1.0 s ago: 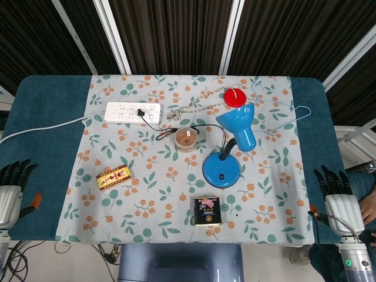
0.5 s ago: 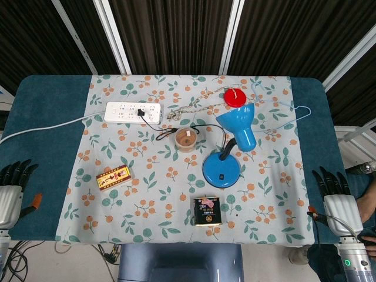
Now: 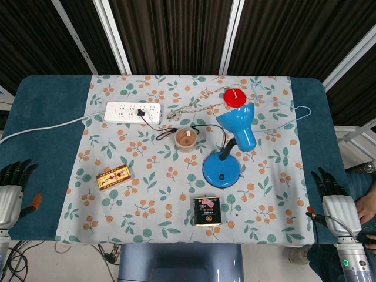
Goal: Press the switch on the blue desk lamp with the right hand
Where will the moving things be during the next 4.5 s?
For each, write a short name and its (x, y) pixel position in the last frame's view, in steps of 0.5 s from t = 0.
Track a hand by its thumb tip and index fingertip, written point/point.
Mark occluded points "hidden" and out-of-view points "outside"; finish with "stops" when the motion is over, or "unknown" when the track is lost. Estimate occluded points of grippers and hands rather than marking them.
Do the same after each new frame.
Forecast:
right robot hand: (308, 207)/(311, 172) (288, 205)/(282, 175) (254, 199)/(241, 175) (234, 197)/(220, 176) (233, 197)/(219, 176) (235, 196)/(220, 176) (235, 197)/(220, 177) (235, 197)/(220, 177) (242, 190)/(228, 168) (250, 181)/(239, 155)

